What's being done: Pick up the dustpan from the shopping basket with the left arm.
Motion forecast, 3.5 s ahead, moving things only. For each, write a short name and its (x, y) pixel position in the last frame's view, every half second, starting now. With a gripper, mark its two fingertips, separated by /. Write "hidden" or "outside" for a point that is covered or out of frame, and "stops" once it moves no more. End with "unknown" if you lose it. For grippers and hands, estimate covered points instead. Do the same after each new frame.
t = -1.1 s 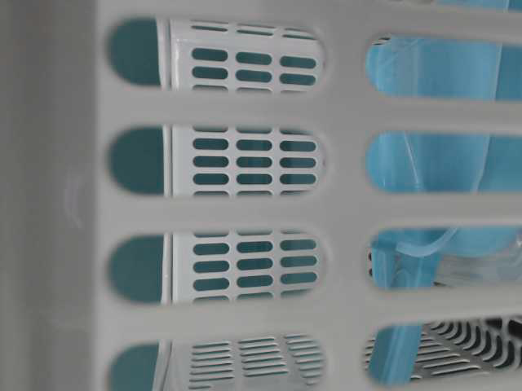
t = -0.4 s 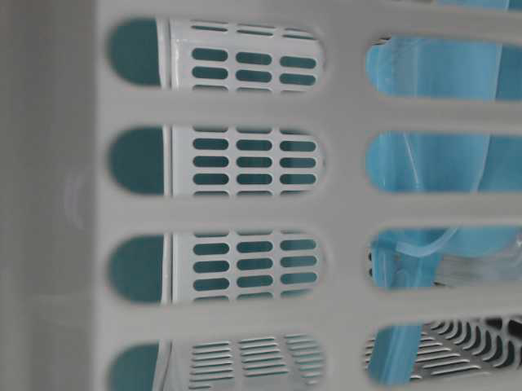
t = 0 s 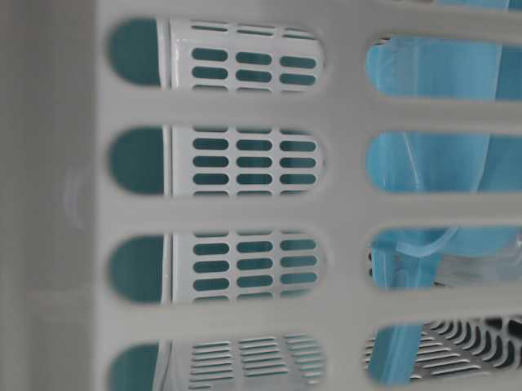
blue dustpan with brush: (453, 155) (453, 155) (453, 155) (452, 155) (394, 139) (69, 122) hidden hidden
black robot gripper: outside (241, 284)/(244, 314) (414, 285)/(439, 314) (473, 285)/(476, 303) (401, 274)/(405, 288) outside outside outside

